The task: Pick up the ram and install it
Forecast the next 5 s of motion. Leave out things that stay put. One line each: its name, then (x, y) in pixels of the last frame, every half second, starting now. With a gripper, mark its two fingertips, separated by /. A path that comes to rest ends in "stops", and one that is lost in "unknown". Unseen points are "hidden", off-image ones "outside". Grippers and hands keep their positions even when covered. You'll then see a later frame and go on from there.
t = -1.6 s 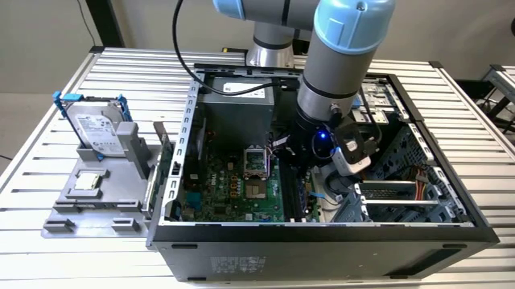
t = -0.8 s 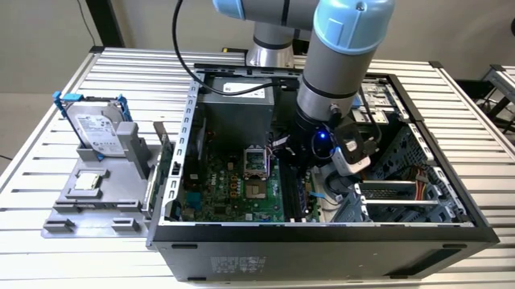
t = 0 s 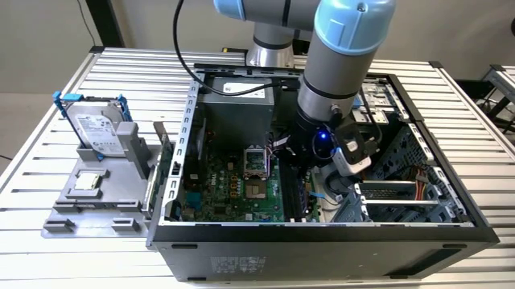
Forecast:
gripper: (300, 175)/(300, 175) (299, 175)/(299, 175) (299, 176)/(299, 176) (299, 177)/(299, 177) (299, 177)/(299, 177) (321, 173)/(279, 173) (321, 173)/(279, 173) (324, 168)/(280, 167) (325, 163)/(281, 163) (303, 167)/(301, 167) (302, 167)/(302, 167)

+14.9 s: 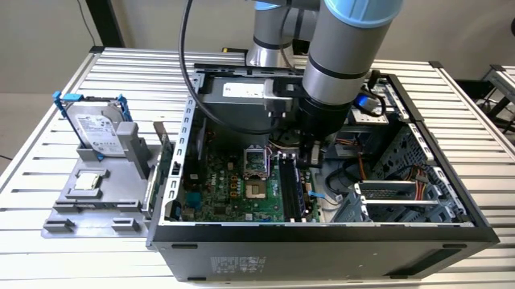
gripper: (301, 166)/(301, 166) (301, 166)/(301, 166) (301, 168)/(301, 168) (301, 168)/(301, 168) (301, 172)/(301, 172) (300, 175)/(300, 175) (299, 177)/(299, 177) (299, 178)/(299, 178) (300, 174)/(300, 174) (301, 171)/(301, 171) (302, 168)/(302, 168)

